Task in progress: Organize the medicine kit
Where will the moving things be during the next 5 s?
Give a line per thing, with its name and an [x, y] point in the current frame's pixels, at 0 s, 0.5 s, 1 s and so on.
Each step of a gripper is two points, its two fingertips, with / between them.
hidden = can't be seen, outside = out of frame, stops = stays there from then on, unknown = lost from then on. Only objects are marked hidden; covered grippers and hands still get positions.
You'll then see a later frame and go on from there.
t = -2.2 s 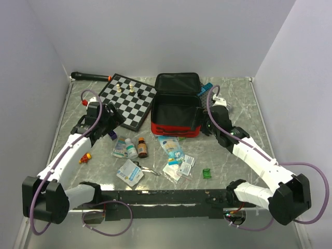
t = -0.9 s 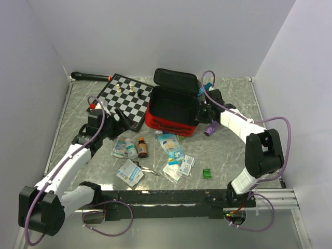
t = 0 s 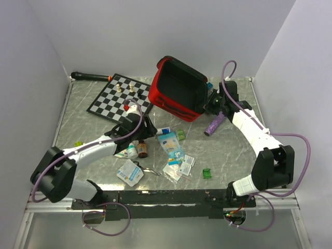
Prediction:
red medicine case: [179, 89] [180, 90] [180, 90] [181, 93] [182, 98] [182, 99] [181, 100] [179, 106] [176, 113] [174, 116] [175, 117]
white and blue bandage roll: [162, 131] [162, 131] [163, 135] [164, 142] [163, 148] [163, 148] [163, 148] [163, 148] [162, 150] [160, 153] [160, 154]
small green medicine box: [181, 135] [181, 135] [181, 135] [181, 135] [181, 135] [181, 135] [181, 136] [180, 142] [179, 152] [178, 157] [178, 159]
blue cotton swab packet: [171, 148] [171, 148] [172, 152] [173, 158] [174, 162] [174, 162] [174, 162] [174, 162] [174, 165] stops
clear bag with white pads: [172, 172] [172, 172] [173, 175] [175, 180] [178, 186] stops
bag of wipe sachets: [187, 165] [187, 165] [189, 167] [192, 170] [194, 173] stops
robot's left gripper: [146, 133]/[157, 130] [156, 123]/[166, 122] [160, 126]/[166, 126] [163, 139]/[168, 139] [162, 142]/[168, 143] [157, 144]/[164, 144] [157, 144]/[164, 145] [154, 142]/[162, 142] [152, 141]/[160, 141] [150, 139]/[158, 139] [145, 137]/[154, 136]
robot's right gripper: [201, 107]/[201, 107] [200, 108]/[201, 108] [202, 108]/[203, 109] [204, 109]/[204, 110] [206, 114]/[207, 115] [203, 112]/[204, 112] [202, 114]/[202, 114] [201, 124]/[202, 124] [199, 132]/[200, 132] [197, 136]/[197, 136] [192, 142]/[200, 144]

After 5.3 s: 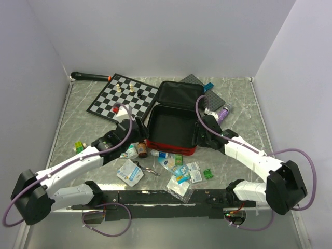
brown bottle with orange cap: [142, 148] [142, 148] [142, 148] [142, 147] [144, 136] [153, 126] [168, 123] [185, 127] [190, 124] [194, 124] [195, 125]
robot's left gripper: [136, 131]/[147, 129] [134, 140]/[144, 137] [138, 148]/[149, 146] [139, 152]/[147, 151] [136, 144]/[144, 143] [159, 122]/[167, 124] [163, 127]/[170, 128] [180, 133]/[187, 133] [188, 130]/[194, 129] [190, 130]/[198, 129] [184, 129]/[196, 129]
robot's right gripper: [193, 141]/[203, 143] [194, 139]/[204, 140] [195, 146]/[204, 146] [194, 146]/[204, 146] [194, 145]/[204, 146] [195, 145]/[204, 145] [197, 143]/[207, 143] [200, 141]/[211, 142] stops

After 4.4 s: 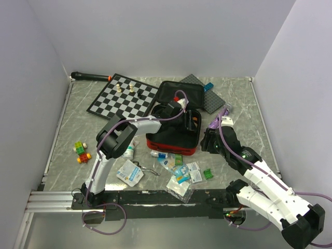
white bottle with green label: [129, 149] [129, 149] [129, 149] [129, 149] [129, 149] [129, 149] hidden [178, 122] [180, 125] [185, 125] [186, 124]
robot's left gripper: [190, 130]/[197, 129] [187, 131]/[198, 130] [151, 114]/[165, 111] [122, 148]/[137, 142] [122, 154]/[136, 151] [125, 153]/[137, 150] [127, 147]/[134, 146] [157, 121]/[163, 121] [179, 129]/[185, 128] [184, 128]/[189, 127] [185, 126]/[192, 124]

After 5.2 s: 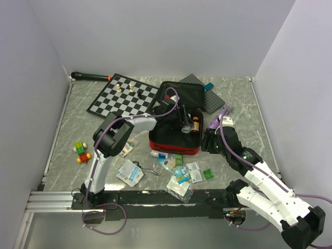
white and blue bandage roll: [159, 155] [159, 155] [159, 155] [159, 155] [159, 155] [159, 155] [157, 153] [162, 127] [171, 122] [170, 127] [169, 130]
robot's left gripper: [184, 126]/[193, 123] [176, 126]/[187, 123] [153, 122]/[166, 121] [141, 154]/[153, 152] [147, 152]/[157, 151] [152, 151]/[154, 151] [147, 151]/[147, 151] [152, 124]/[152, 124] [163, 121]/[163, 121] [172, 107]/[172, 107] [168, 120]/[168, 120]

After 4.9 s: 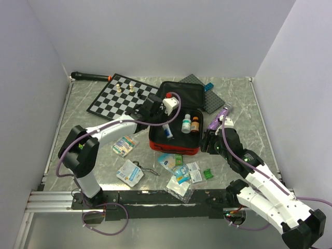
white and blue bandage roll: [167, 130] [174, 127] [177, 126] stops
robot's left gripper: [166, 122]/[166, 122] [178, 118]/[178, 118] [178, 112]/[181, 117] [175, 107]/[182, 114] [168, 125]/[174, 126] [169, 128]/[175, 129] [172, 122]/[178, 123] [150, 108]/[161, 107] [128, 135]/[140, 132] [168, 149]/[180, 152] [176, 154]/[187, 156]

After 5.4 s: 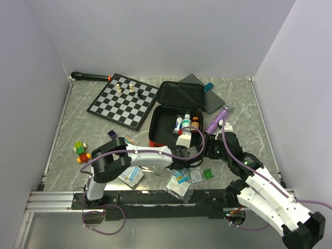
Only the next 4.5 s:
robot's left gripper: [174, 159]/[185, 161] [174, 159]/[181, 160] [168, 148]/[174, 149] [163, 120]/[169, 120] [167, 118]/[172, 120] [170, 119]/[176, 121] [166, 118]/[178, 121] [159, 107]/[173, 110] [150, 146]/[164, 147] [125, 160]/[138, 153]

